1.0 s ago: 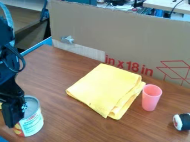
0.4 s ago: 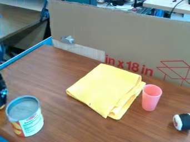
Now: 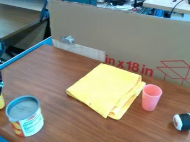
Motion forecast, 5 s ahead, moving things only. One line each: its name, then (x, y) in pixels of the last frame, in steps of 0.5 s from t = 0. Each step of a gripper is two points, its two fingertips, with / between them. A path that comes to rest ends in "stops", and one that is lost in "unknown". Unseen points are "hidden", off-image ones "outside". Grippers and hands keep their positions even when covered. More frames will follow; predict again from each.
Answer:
yellow bell pepper: (0, 98) (0, 98) (0, 98) (0, 97) (0, 97) (7, 94) (39, 76) (104, 89) (150, 119) (149, 123) (149, 128)
black robot gripper: outside outside outside outside outside outside (31, 70)/(29, 64) (97, 83)/(93, 77) (145, 111)/(140, 105) (146, 113)/(138, 105) (146, 114)/(136, 105)

